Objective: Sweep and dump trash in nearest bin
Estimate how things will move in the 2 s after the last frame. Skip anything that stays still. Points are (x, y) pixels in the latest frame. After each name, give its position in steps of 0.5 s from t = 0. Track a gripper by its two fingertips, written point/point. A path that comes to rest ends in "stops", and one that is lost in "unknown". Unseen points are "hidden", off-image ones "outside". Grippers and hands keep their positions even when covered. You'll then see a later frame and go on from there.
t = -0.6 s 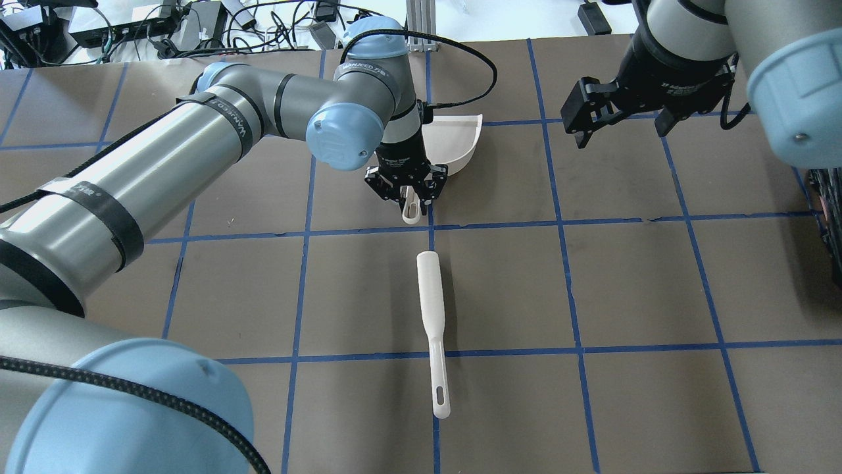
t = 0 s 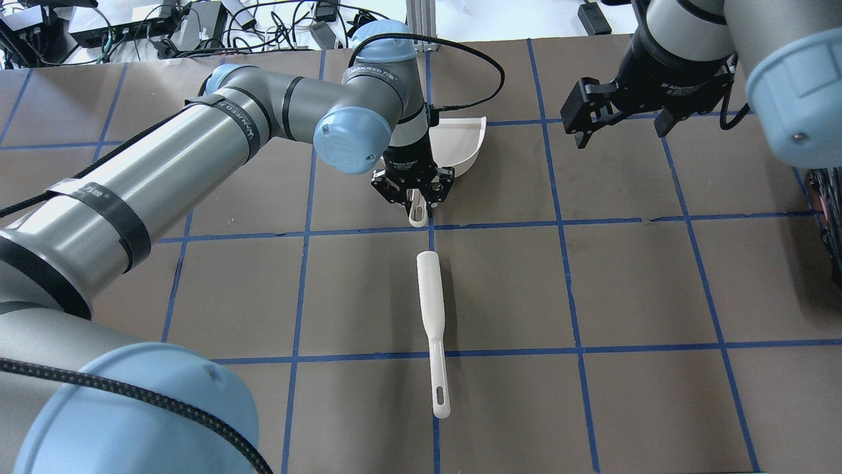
robot's left gripper: (416, 218)/(433, 217) (420, 222)/(438, 221) (418, 219)/(453, 215) (398, 187)/(449, 183) (307, 143)/(363, 137)

